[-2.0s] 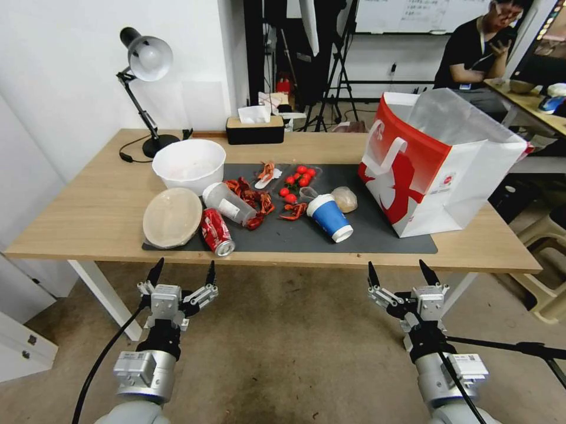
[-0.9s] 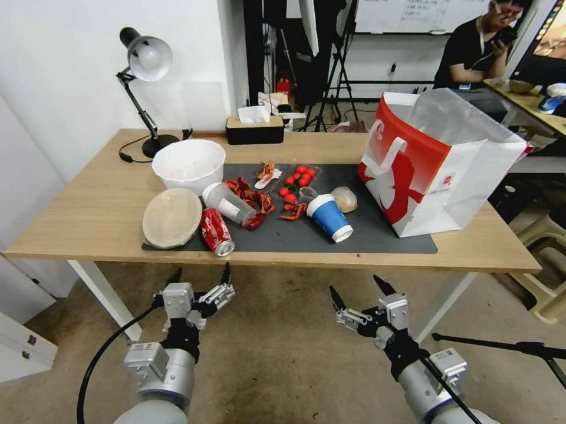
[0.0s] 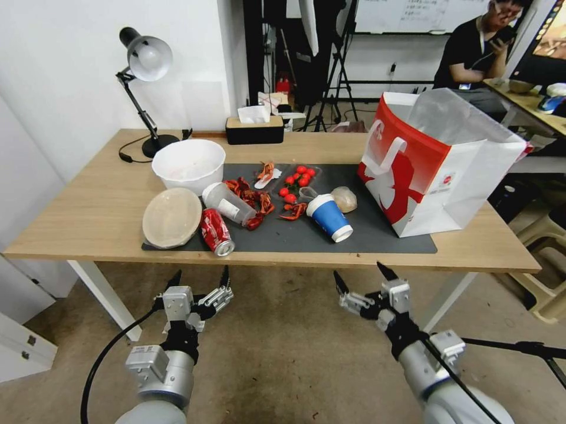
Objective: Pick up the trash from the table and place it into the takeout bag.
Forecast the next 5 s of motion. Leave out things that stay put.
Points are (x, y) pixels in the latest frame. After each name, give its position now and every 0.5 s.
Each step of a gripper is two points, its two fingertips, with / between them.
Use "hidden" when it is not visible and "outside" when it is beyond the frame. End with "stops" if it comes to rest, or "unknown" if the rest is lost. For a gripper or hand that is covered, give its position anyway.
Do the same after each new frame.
blue paper cup with white lid: (330, 218) (330, 218) (330, 218) (330, 218) (331, 216) (333, 211) (345, 181) (391, 117) (447, 86) (443, 101) hidden
robot's left gripper: (185, 271)/(229, 266) (187, 271)/(230, 268) (182, 273)/(225, 269) (177, 277)/(220, 271) (175, 277)/(218, 271) (174, 277)/(217, 271) (172, 276)/(216, 269) stops
robot's right gripper: (375, 272)/(333, 282) (377, 238)/(337, 248) (371, 210)/(335, 218) (353, 206)/(319, 211) (346, 215)/(314, 218) (339, 215)/(324, 216) (351, 178)/(348, 179) (407, 98)/(406, 98) (459, 94)/(458, 94) (472, 104)/(448, 98) (466, 100)/(422, 91)

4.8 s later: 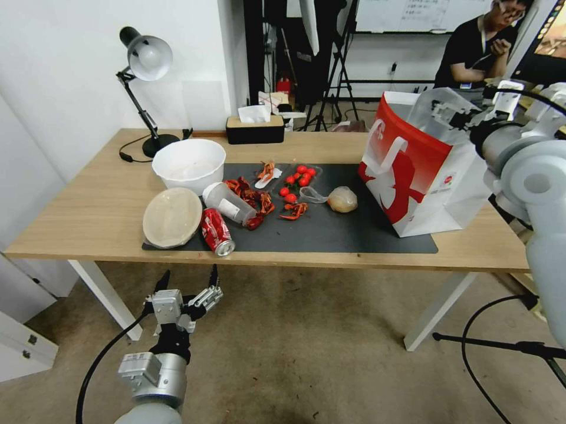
robot's left gripper: (172, 272)/(216, 266) (176, 272)/(220, 267) (179, 272)/(222, 269) (183, 275)/(226, 272) (183, 276)/(225, 273) (182, 276)/(224, 272) (179, 277)/(222, 273) stops
robot's right gripper: (473, 108)/(435, 99) (433, 117)/(389, 119) (421, 179)/(378, 187) (425, 245)/(384, 250) (416, 263)/(377, 269) (399, 222)/(359, 229) (377, 182)/(339, 186) (370, 185)/(335, 185) (366, 190)/(333, 189) (360, 199)/(335, 197) (353, 202)/(345, 201)

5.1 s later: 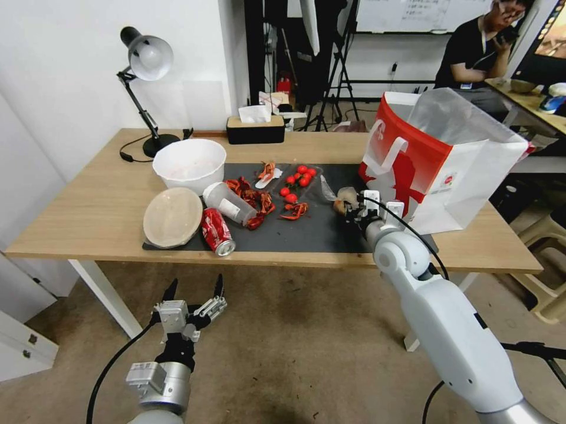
bun in clear plastic bag: (344, 200) (349, 191) (404, 101) (456, 96) (453, 111) hidden hidden hidden hidden hidden hidden
robot's right gripper: (351, 202)/(346, 201) (350, 193)/(349, 193) (412, 98)/(410, 99) (465, 96)/(463, 96) (474, 107)/(457, 104) (486, 113)/(442, 105) (480, 109)/(431, 101) (423, 125)/(378, 133) (407, 180)/(365, 189) (418, 222)/(374, 224) (423, 261)/(380, 262)

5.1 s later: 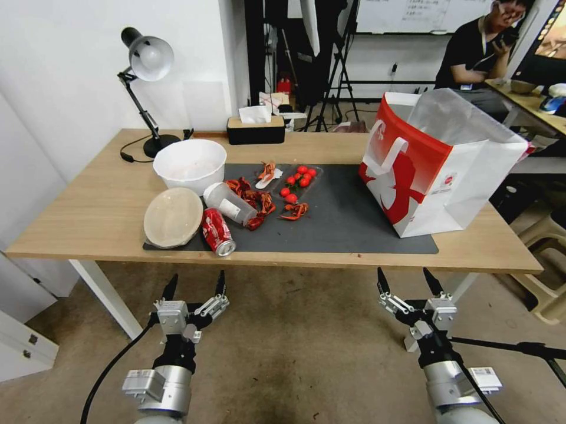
robot's left gripper: (180, 276)/(224, 272) (180, 276)/(224, 273) (181, 270)/(225, 266) (177, 267)/(217, 254) (193, 256)/(232, 246) (203, 252)/(240, 243) (206, 244)/(242, 235) (203, 247)/(240, 238) (204, 248)/(236, 240) (207, 245)/(226, 240) (209, 243)/(229, 239)
robot's right gripper: (423, 265)/(380, 266) (423, 269)/(379, 269) (417, 268)/(373, 269) (407, 260)/(365, 263) (410, 260)/(367, 263) (413, 263)/(370, 266) stops

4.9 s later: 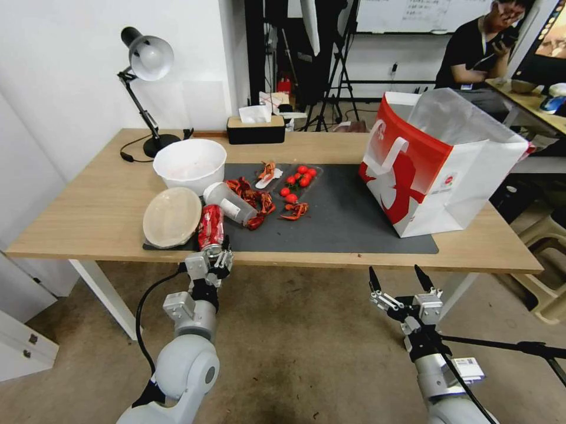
red soda can: (211, 230) (231, 219) (256, 205) (261, 168) (312, 134) (389, 100) (432, 68) (448, 104) (457, 126) hidden hidden
robot's left gripper: (208, 243)/(228, 238) (214, 243)/(234, 240) (234, 230)/(254, 232) (251, 196)/(267, 209) (310, 139)/(325, 152) (383, 107)/(398, 122) (421, 75)/(433, 96) (468, 80)/(465, 109) (440, 59)/(441, 111) (342, 64)/(371, 94) (298, 100)/(337, 113)
robot's right gripper: (414, 266)/(370, 269) (413, 266)/(370, 269) (412, 266)/(369, 268) (418, 266)/(374, 269) (422, 268)/(376, 269) (424, 271)/(379, 271) (426, 273)/(380, 272) (429, 273)/(383, 272) (427, 274)/(382, 273) stops

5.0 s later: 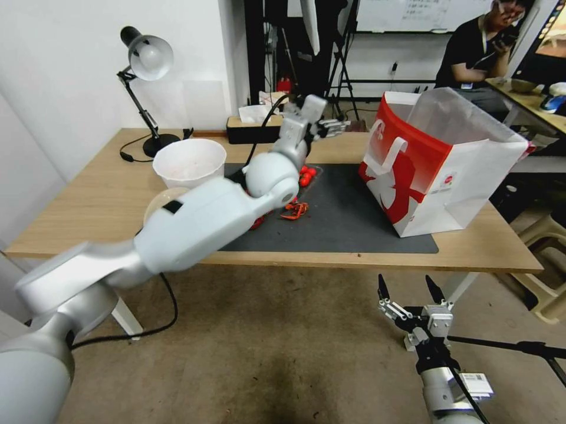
robot's left gripper: (298, 100)/(337, 113) (242, 143)/(282, 153) (199, 174)/(241, 180) (171, 220)/(217, 222) (164, 262)/(210, 262) (154, 275)/(200, 273) (148, 281)/(194, 278) (147, 277)/(192, 273) (133, 261)/(167, 240) (148, 245)/(168, 217) (152, 244)/(173, 217)

